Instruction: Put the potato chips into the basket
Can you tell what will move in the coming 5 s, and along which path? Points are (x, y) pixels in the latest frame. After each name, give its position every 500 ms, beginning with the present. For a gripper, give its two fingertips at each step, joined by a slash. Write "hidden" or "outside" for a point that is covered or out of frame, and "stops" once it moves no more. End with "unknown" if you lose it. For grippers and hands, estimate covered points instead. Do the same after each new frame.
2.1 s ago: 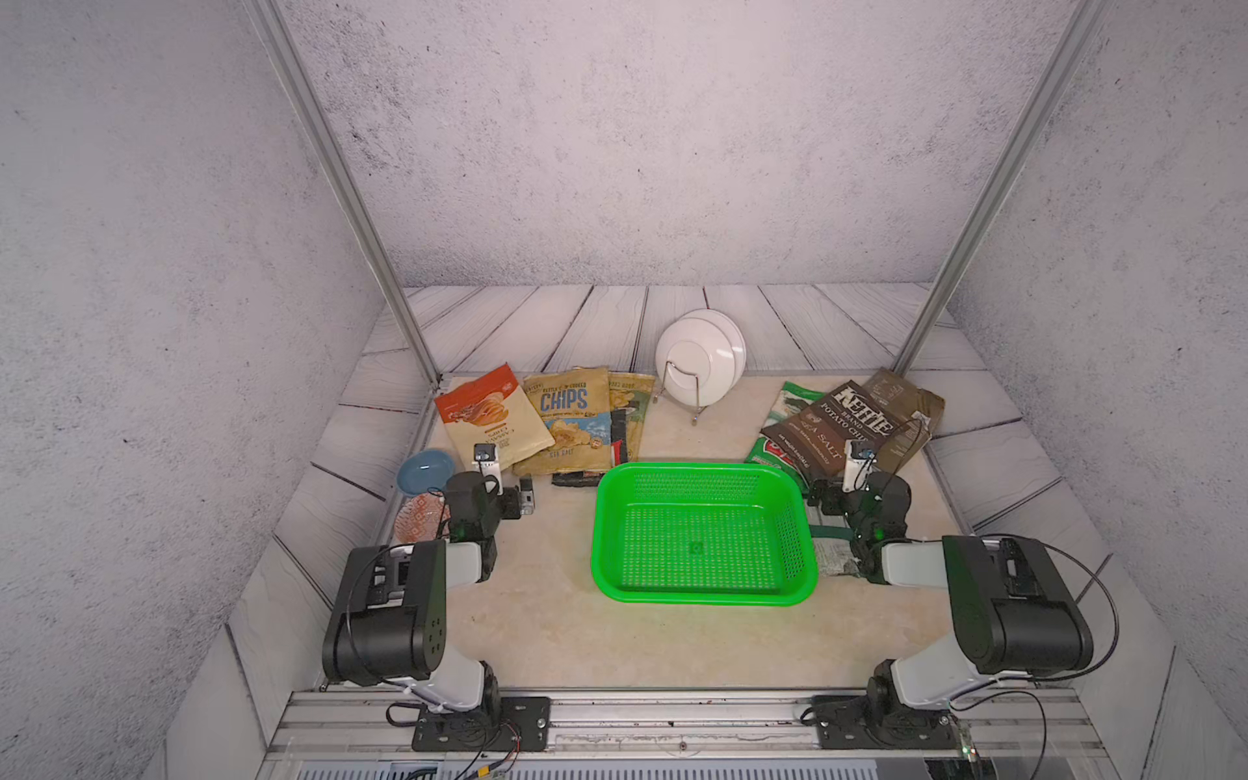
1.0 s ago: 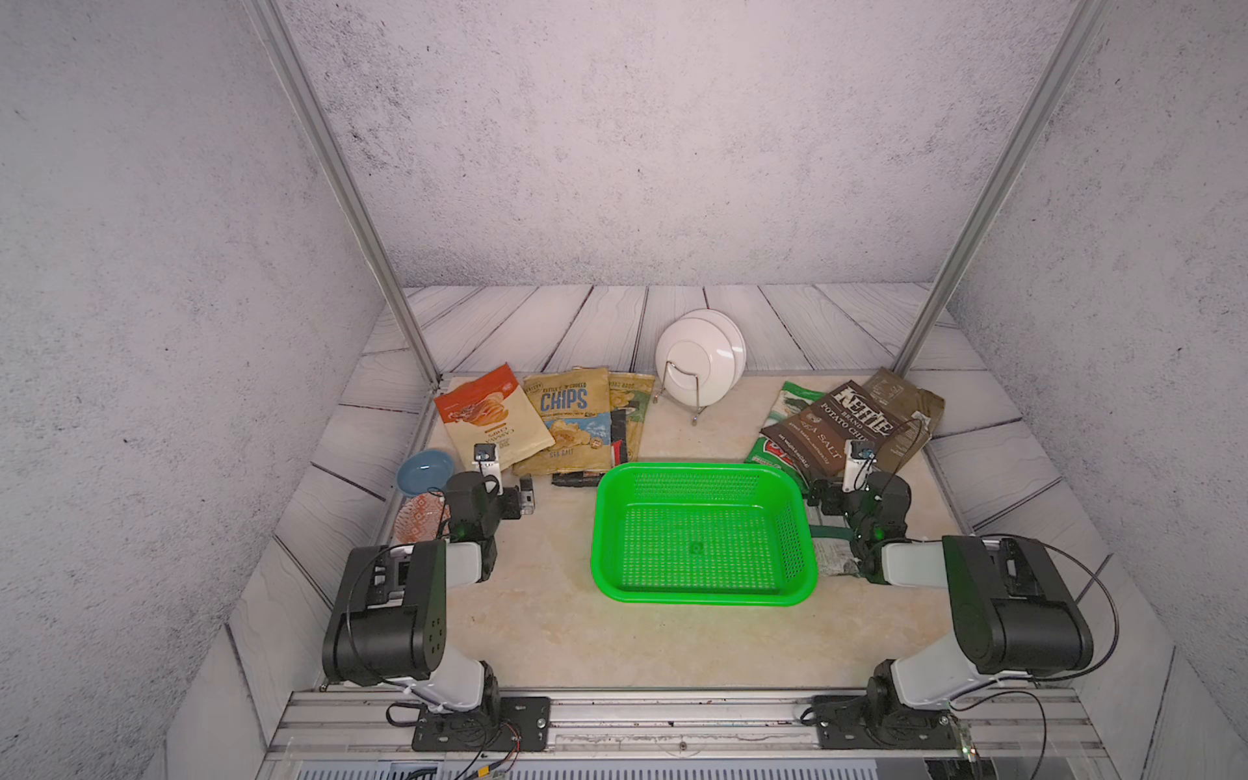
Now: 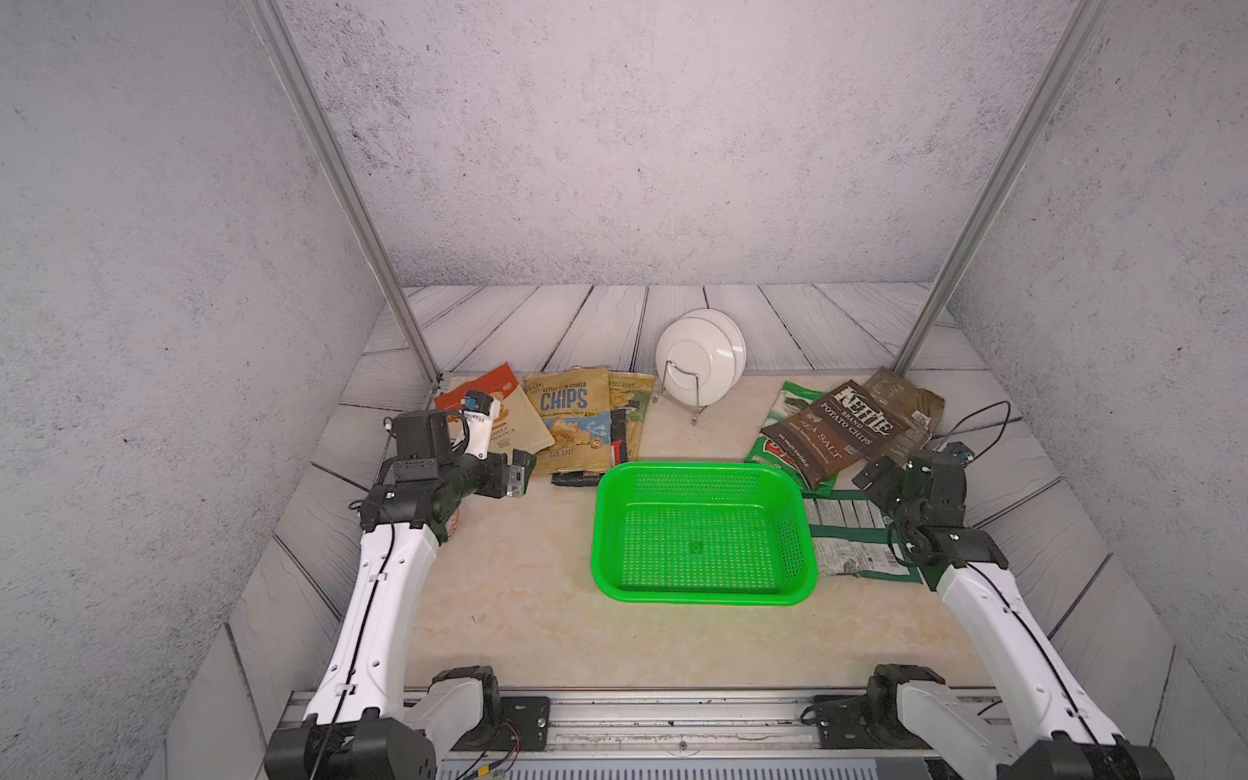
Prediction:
dark green chip bag: (858, 534) (858, 534) (858, 534) (858, 534) (874, 532) (900, 527) (926, 522) (883, 470) (810, 449) (745, 470) (710, 501)
robot's left gripper: (485, 452)/(535, 460) (505, 493)/(549, 499) (513, 496)/(555, 503) (514, 496)/(557, 503) (514, 496)/(557, 503) (514, 496)/(556, 503) (514, 496)/(557, 503) (514, 496)/(556, 503) (514, 497)/(556, 503) (526, 480)/(564, 491) (569, 444)/(594, 466)
robot's right gripper: (871, 464)/(913, 500) (853, 524)/(885, 558) (841, 557)/(858, 586) (841, 550)/(854, 579) (840, 548)/(850, 578) (845, 557)/(847, 564) (900, 533)/(901, 535) (891, 456)/(891, 457) (779, 453)/(779, 453) (740, 480)/(741, 480) (719, 507)/(720, 506)

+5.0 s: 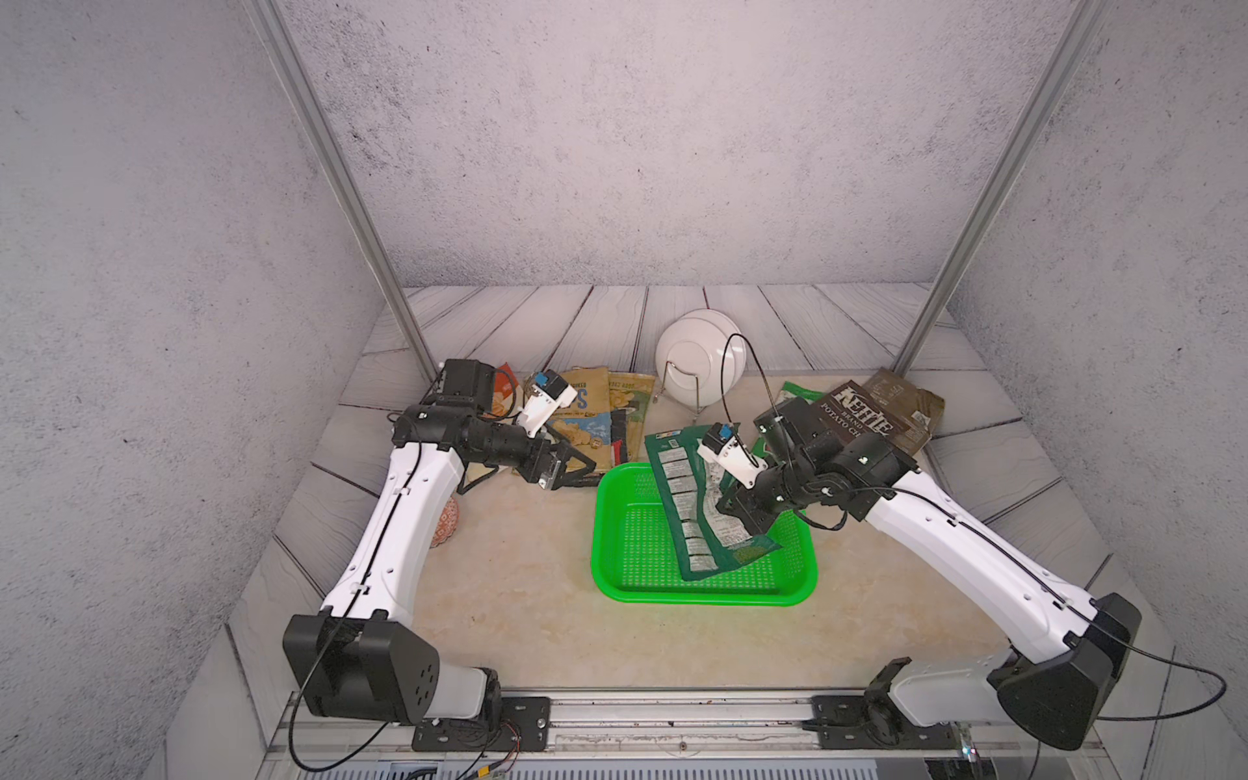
dark green chip bag: (710, 501) (692, 509) (684, 511) (681, 508) (663, 482) (661, 475) (656, 471) stops
robot's left gripper: (569, 444)/(594, 466) (630, 414)/(640, 448) (669, 441)/(672, 470) (671, 457)/(671, 457) (665, 443)/(665, 444) (660, 433)/(660, 434) stops
robot's right gripper: (719, 507)/(720, 506) (707, 517)/(708, 516) (700, 521)/(701, 520) (700, 518)/(701, 517) (718, 519)/(735, 504) (727, 537)/(752, 521) (738, 520)/(762, 510) (724, 524)/(736, 510) (719, 530)/(726, 515) stops

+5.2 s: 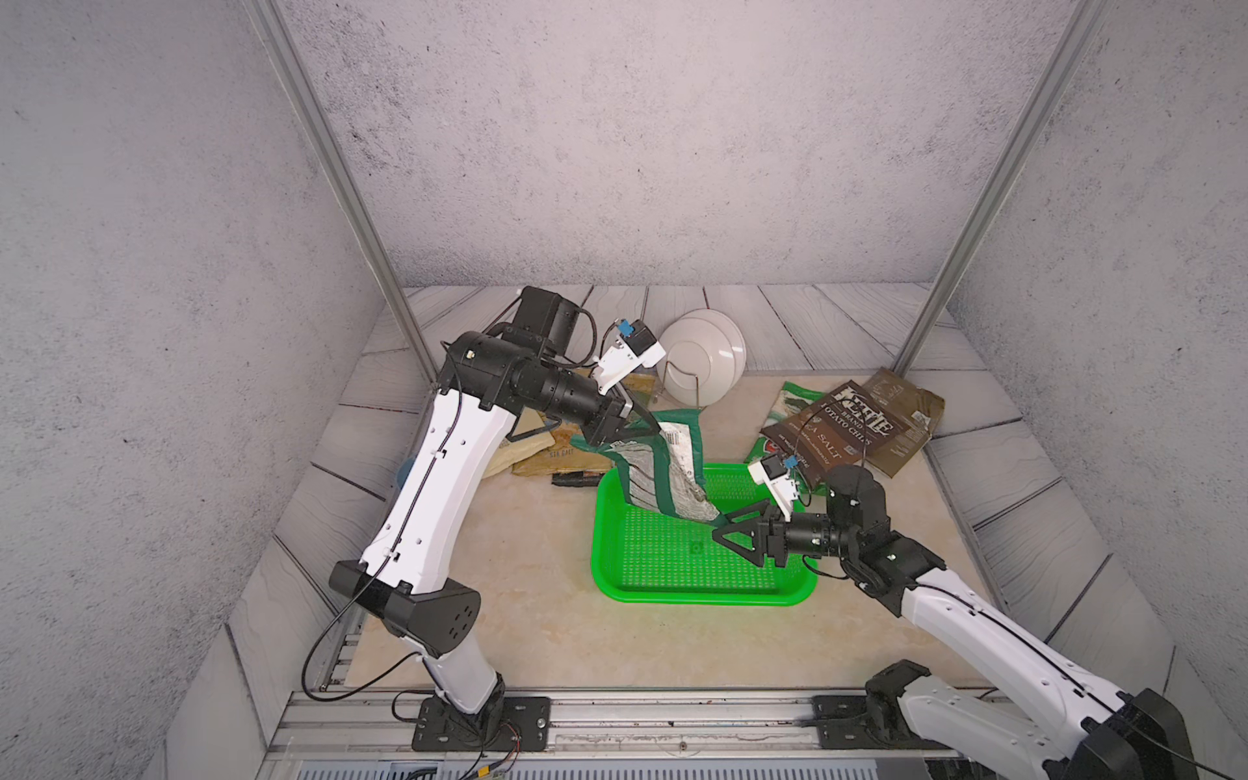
dark green chip bag: (653, 464) (654, 463) (659, 463) (677, 477) (709, 519) (708, 542) (703, 550) (697, 552) (693, 550) (694, 550) (696, 527)
robot's left gripper: (658, 428)/(658, 429) (658, 427)/(659, 428) (660, 426)/(661, 427) (637, 456)/(638, 457) (644, 482)/(654, 496) (650, 477)/(665, 509) (650, 502)/(655, 522) (642, 515)/(642, 516) (642, 519)/(643, 520) (648, 520)/(648, 521) (640, 487)/(648, 502)
robot's right gripper: (713, 534)/(722, 520) (716, 524)/(722, 517) (726, 512)/(727, 511) (772, 496)/(774, 495) (779, 520)/(780, 519) (764, 531)/(765, 531) (759, 533)/(760, 533) (761, 529)/(762, 529) (764, 539)/(765, 539) (764, 530)/(765, 530) (765, 514)/(782, 510)

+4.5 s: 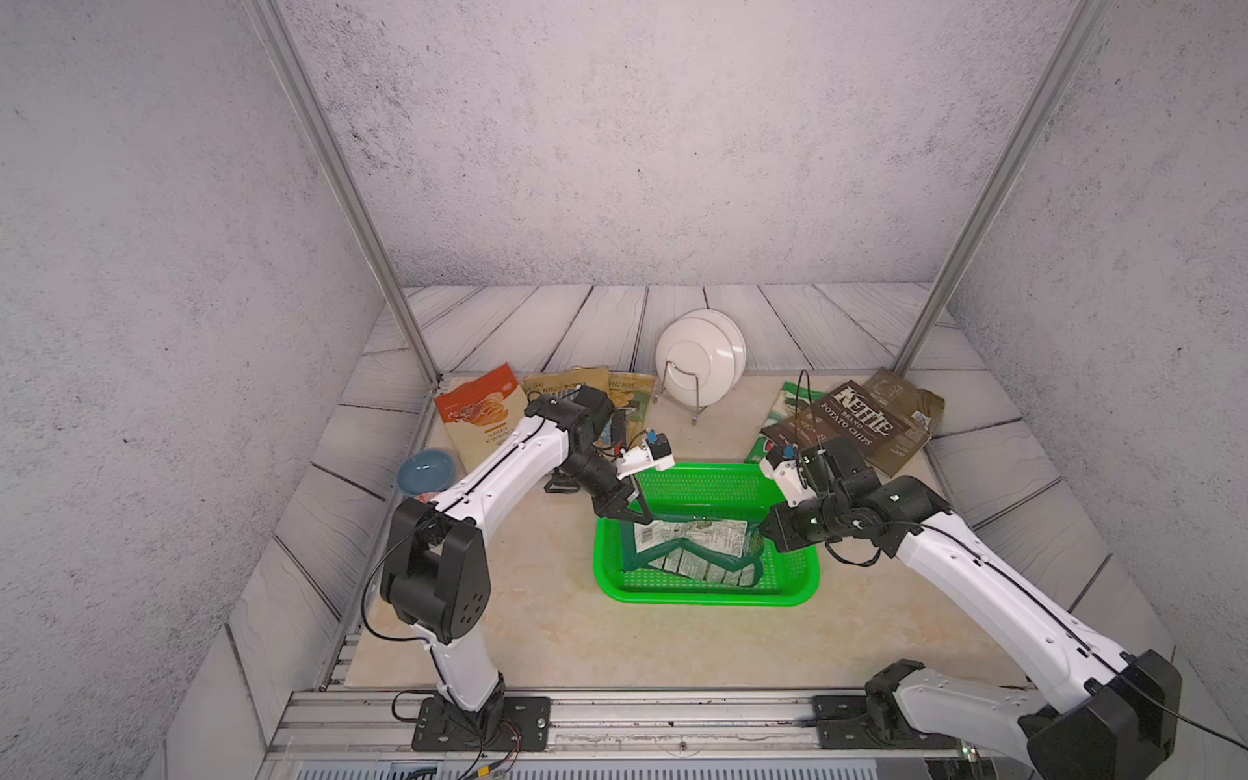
dark green chip bag: (694, 550) (696, 526) (696, 519) (696, 519) (696, 519) (698, 520) (697, 528) (695, 536) stops
robot's left gripper: (648, 520)/(648, 520) (639, 485)/(649, 501) (598, 443)/(624, 468) (544, 490)/(583, 512) (536, 502)/(577, 523) (521, 501)/(565, 520) (524, 512)/(567, 530) (524, 512)/(568, 530) stops
robot's right gripper: (764, 529)/(765, 528) (764, 512)/(784, 508) (750, 495)/(782, 491) (727, 526)/(759, 526) (724, 527)/(746, 527) (733, 528)/(735, 528) (736, 536)/(737, 536) (722, 560)/(737, 558) (730, 515)/(755, 513) (817, 466)/(839, 480) (852, 459)/(863, 479)

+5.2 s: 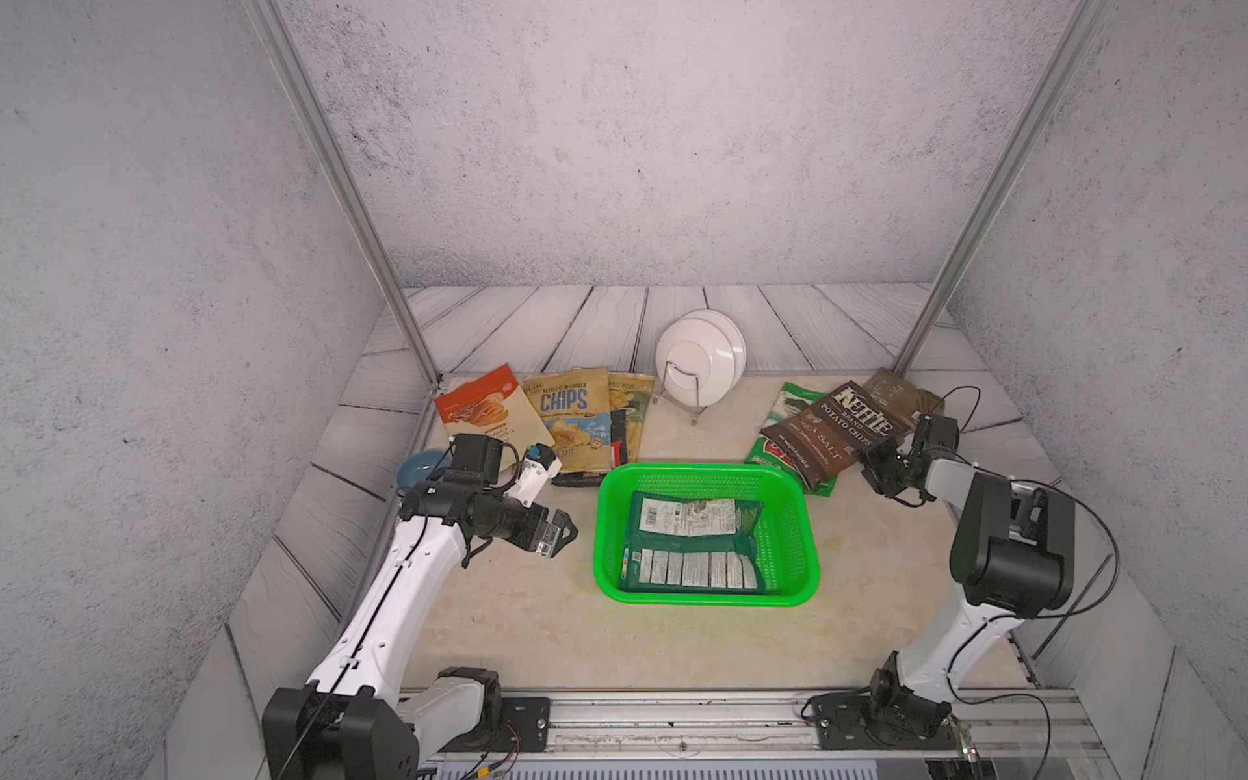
brown Kettle chip bag: (833, 433) (830, 432) (825, 429) (846, 426) (866, 408) (860, 402) (802, 428) (721, 465) (655, 479) (640, 459) (642, 457)
robot's right gripper: (852, 452)/(861, 470) (849, 443)/(858, 461) (854, 445)/(855, 446) (859, 435)/(859, 436) (861, 404)/(861, 405) (842, 394)/(843, 394) (786, 421)/(787, 421) (715, 470)/(716, 469) (641, 493)/(642, 492) (619, 471)/(620, 470) (622, 470)/(623, 469)

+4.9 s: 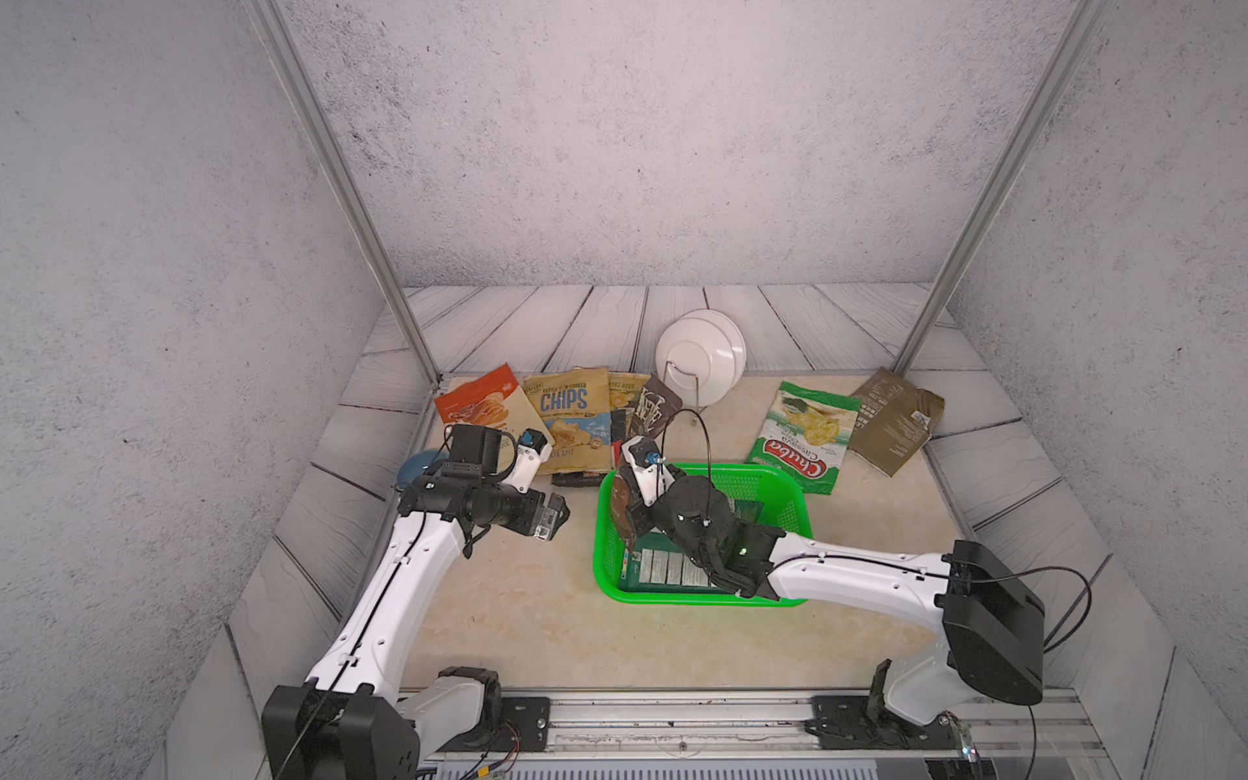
brown Kettle chip bag: (642, 456) (643, 460) (663, 487) (698, 532) (706, 530) (706, 530) (704, 529) (703, 534) (704, 542) stops
robot's right gripper: (621, 469)/(622, 469) (622, 475)/(625, 473) (652, 502)/(664, 495) (709, 497)/(729, 492) (752, 492)/(782, 496) (754, 499)/(782, 504) (745, 489)/(770, 494) (749, 495)/(749, 495) (758, 517)/(766, 519) (801, 475)/(827, 482) (851, 461)/(869, 479)

